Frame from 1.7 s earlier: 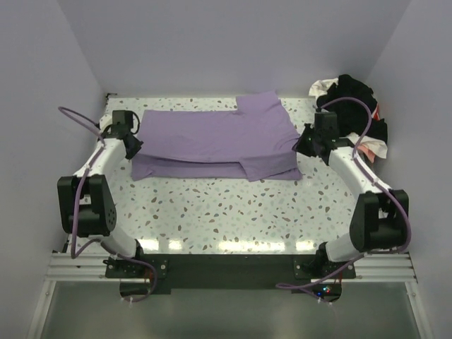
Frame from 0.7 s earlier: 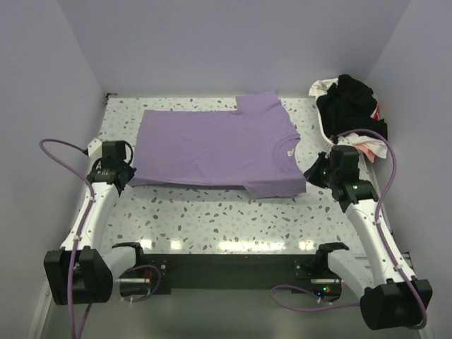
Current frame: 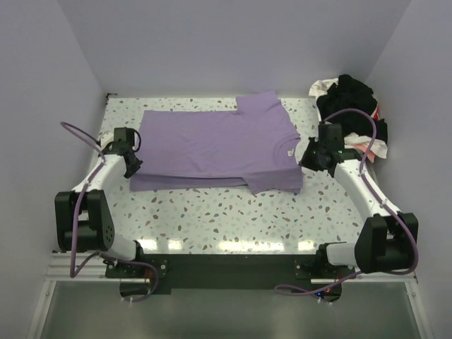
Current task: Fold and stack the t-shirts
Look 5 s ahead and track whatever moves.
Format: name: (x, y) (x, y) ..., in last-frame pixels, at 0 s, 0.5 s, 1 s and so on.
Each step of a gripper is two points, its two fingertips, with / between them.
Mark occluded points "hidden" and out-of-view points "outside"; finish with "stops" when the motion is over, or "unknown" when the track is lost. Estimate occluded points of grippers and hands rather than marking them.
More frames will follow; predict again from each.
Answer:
robot's left gripper: (132, 172)/(132, 172) (135, 161)/(135, 161) (136, 160)/(136, 160) (137, 158)/(137, 158) (132, 161)/(141, 154) (137, 175)/(147, 165) (144, 179)/(153, 169) stops
robot's right gripper: (301, 163)/(301, 163) (297, 157)/(297, 157) (294, 146)/(294, 146) (293, 140)/(293, 140) (287, 141)/(295, 144) (287, 151)/(297, 155) (283, 159)/(290, 163) (286, 160)/(287, 161) (284, 150)/(284, 150) (274, 139)/(274, 139) (266, 126)/(266, 126)

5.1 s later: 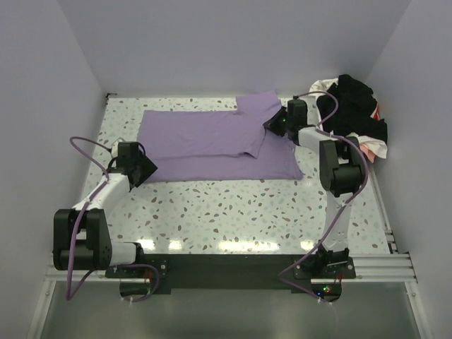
purple t-shirt: (220, 142) (220, 142) (220, 142) (220, 142) (220, 142) (220, 142) (220, 142) (220, 142) (220, 142) (221, 149) (223, 157)
robot's left gripper: (145, 177)/(154, 169) (144, 177)/(154, 168) (144, 177)/(154, 168) (144, 177)/(154, 168) (144, 177)/(154, 168) (145, 177)/(155, 169) (137, 182)/(146, 172) (132, 190)/(139, 181) (136, 182)/(140, 176) (138, 178)/(138, 178) (129, 181)/(129, 181)
robot's right gripper: (264, 125)/(265, 125) (259, 127)/(268, 135) (251, 144)/(263, 151) (246, 148)/(258, 154) (243, 144)/(254, 151) (237, 125)/(246, 133) (251, 126)/(262, 134) (280, 167)/(292, 175) (286, 174)/(296, 182) (293, 174)/(293, 175) (300, 173)/(300, 173)

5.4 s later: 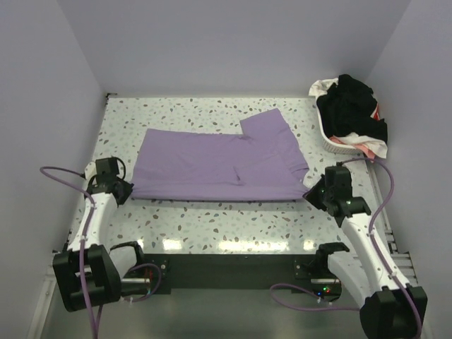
robot's left gripper: (127, 193)/(127, 193) (117, 182)/(127, 167) (134, 135)/(144, 128) (145, 131)/(152, 128) (148, 129)/(155, 127) (152, 131)/(153, 130) (153, 131)/(153, 131) (154, 131)/(154, 131) (154, 131)/(154, 131) (154, 130)/(154, 130) (148, 127)/(148, 127)
robot's right gripper: (305, 195)/(305, 196) (300, 188)/(313, 196) (287, 123)/(299, 128) (278, 113)/(289, 117) (275, 116)/(286, 119) (277, 116)/(289, 118) (280, 122)/(292, 123) (277, 119)/(285, 119) (278, 120)/(279, 120) (283, 117)/(283, 117) (288, 112)/(288, 112)

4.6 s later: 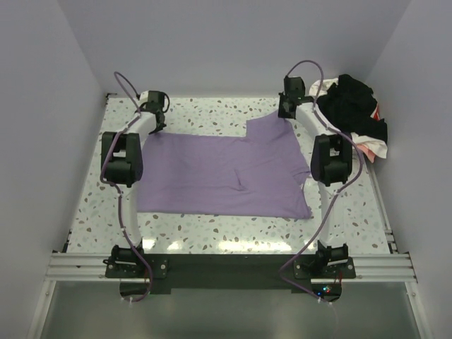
purple t-shirt: (223, 172) (222, 171) (220, 172) (219, 180) (219, 183) stops
robot's left gripper: (153, 130)/(153, 130) (148, 127)/(148, 127) (143, 128)/(143, 128) (138, 144)/(138, 144) (139, 152)/(139, 152) (139, 158)/(139, 158) (136, 161)/(136, 161) (134, 173)/(140, 169) (141, 165)/(148, 160) (147, 160)/(154, 155) (148, 159)/(154, 155)
robot's right gripper: (284, 115)/(284, 115) (288, 115)/(288, 115) (294, 123)/(294, 124) (299, 148)/(300, 149) (302, 162)/(302, 162) (302, 168)/(302, 168) (303, 169)/(303, 169) (299, 176)/(306, 179) (272, 161)/(280, 162) (261, 164)/(270, 165) (265, 167)/(265, 167)

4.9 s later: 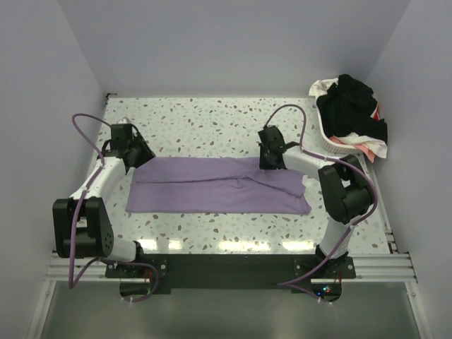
robot's left gripper: (148, 159)/(154, 155) (149, 159)/(155, 155) (149, 159)/(155, 155) (152, 159)/(158, 156) (186, 168)/(194, 167) (224, 176)/(234, 178) (253, 176)/(262, 179) (255, 195)/(263, 200) (252, 196)/(258, 201) stops
robot's right gripper: (264, 166)/(265, 166) (262, 176)/(262, 176) (254, 190)/(255, 190) (251, 188)/(253, 188) (246, 186)/(251, 186) (264, 185)/(275, 186) (287, 173)/(297, 176) (288, 172)/(298, 175) (287, 175)/(297, 178) (288, 174)/(290, 175) (287, 175)/(292, 176)

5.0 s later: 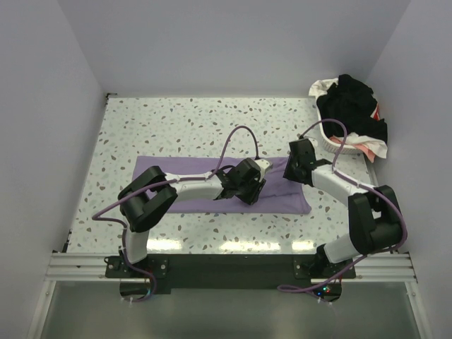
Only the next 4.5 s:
robot's left gripper: (251, 196)/(257, 200) (251, 196)/(257, 200) (249, 194)/(254, 198) (247, 194)/(252, 197) (246, 193)/(250, 196) (244, 192)/(249, 195) (221, 183)/(227, 184) (212, 188)/(218, 189) (216, 196)/(221, 196) (248, 190)/(254, 190)
robot's right gripper: (287, 175)/(293, 176) (288, 178)/(291, 179) (291, 179)/(291, 179) (293, 191)/(293, 191) (293, 198)/(294, 199) (293, 198)/(298, 201) (285, 188)/(291, 190) (281, 184)/(286, 187) (269, 157)/(274, 159) (256, 129)/(262, 130)

